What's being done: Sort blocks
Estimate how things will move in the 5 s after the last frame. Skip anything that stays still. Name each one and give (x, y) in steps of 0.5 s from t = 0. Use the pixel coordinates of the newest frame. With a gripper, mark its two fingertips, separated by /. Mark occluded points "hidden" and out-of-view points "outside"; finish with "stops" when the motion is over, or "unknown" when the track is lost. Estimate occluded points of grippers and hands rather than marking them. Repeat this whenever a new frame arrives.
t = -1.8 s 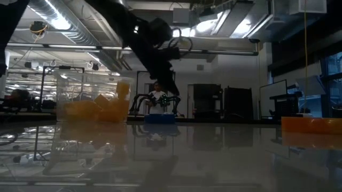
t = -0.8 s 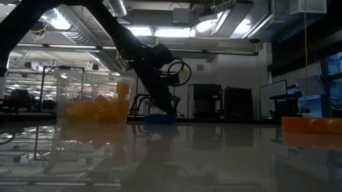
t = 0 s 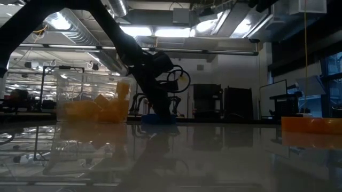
blue block: (167, 119) (173, 107) (149, 47) hidden hidden hidden hidden hidden hidden hidden hidden
robot's left gripper: (169, 119)/(171, 122) (175, 114)/(176, 115) (164, 58)/(163, 56) outside outside outside outside outside outside outside outside
robot's right gripper: (257, 10)/(250, 6) (255, 9)/(248, 5) (250, 7)/(244, 2) (227, 16)/(225, 9) (194, 37)/(194, 32) (186, 58)/(188, 55) (161, 83)/(165, 83) (161, 107)/(165, 106) (154, 110)/(159, 110) (148, 106)/(157, 107) (149, 101)/(159, 107)

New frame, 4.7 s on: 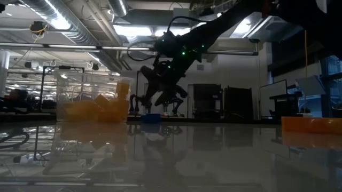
robot's left gripper: outside outside outside (79, 1)/outside (96, 10)/(82, 1) (95, 10)/outside (93, 10)/(76, 1) (93, 10)/(77, 0) (91, 13)/(75, 3) stops
robot's right gripper: (146, 101)/(155, 105) (151, 98)/(161, 104) (150, 98)/(159, 104) (155, 103)/(166, 108) (151, 103)/(161, 109) (146, 107)/(157, 113) (149, 113)/(160, 120) (145, 109)/(155, 116) (140, 103)/(150, 110) (136, 96)/(145, 104) (140, 89)/(142, 91)

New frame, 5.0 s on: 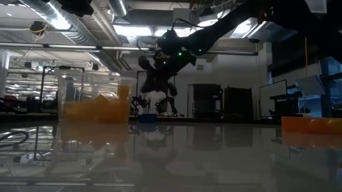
blue block: (146, 118) (146, 118) (146, 118) (146, 118) (146, 118) (146, 118) (146, 118) (146, 118) (148, 118) (150, 118) (165, 120)
robot's left gripper: (91, 13)/(75, 3) (91, 12)/(75, 3) (109, 11)/(99, 3) (143, 29)/(143, 26) (171, 69)/(174, 71) (164, 97)/(164, 97) (157, 98)/(157, 98) (153, 103)/(153, 103) (152, 111)/(152, 111) (152, 113)/(152, 113) (159, 111)/(159, 111)
robot's right gripper: (140, 89)/(142, 91) (144, 95)/(144, 96) (137, 71)/(137, 71) (154, 23)/(154, 23) (195, 14)/(195, 14) (209, 28)/(210, 28) (210, 32)/(210, 32) stops

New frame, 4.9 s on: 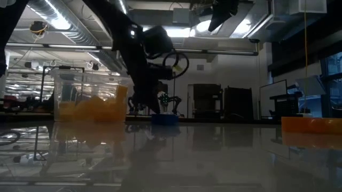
blue block: (165, 119) (165, 120) (165, 120) (165, 117) (166, 114) (161, 78) hidden hidden hidden hidden hidden
robot's left gripper: (158, 112)/(158, 112) (156, 104)/(156, 104) (160, 98)/(157, 101) (160, 109)/(155, 116) (163, 114)/(160, 119) (162, 89)/(162, 89) outside outside outside outside outside
robot's right gripper: (210, 31)/(210, 32) (208, 31)/(208, 31) (208, 31)/(208, 31) (211, 33)/(211, 33) (213, 33)/(213, 34) (213, 34)/(213, 34) (218, 36)/(218, 36) (220, 37)/(220, 37) (223, 37)/(223, 37) (236, 52)/(234, 52) (267, 78)/(263, 79)

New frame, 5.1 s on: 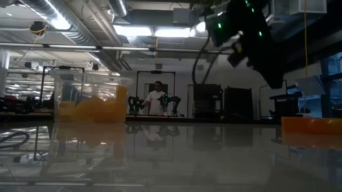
orange block: (307, 125) (310, 125) (314, 125) (289, 117) (241, 83) (224, 28) hidden hidden hidden hidden hidden
robot's left gripper: outside outside outside outside outside outside outside outside (148, 26)/(144, 24) stops
robot's right gripper: (279, 86)/(273, 86) (295, 118)/(289, 118) (309, 133)/(301, 132) (287, 125)/(283, 125) (228, 85)/(227, 87) (225, 6)/(220, 16) outside outside outside outside outside

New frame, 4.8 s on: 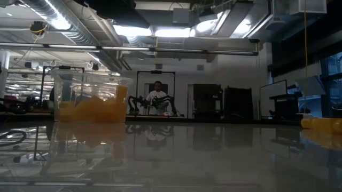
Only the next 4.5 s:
robot's right gripper: outside outside (261, 32)/(257, 31) (295, 70)/(295, 70) (327, 83)/(327, 83) outside outside outside outside (329, 121)/(329, 121)

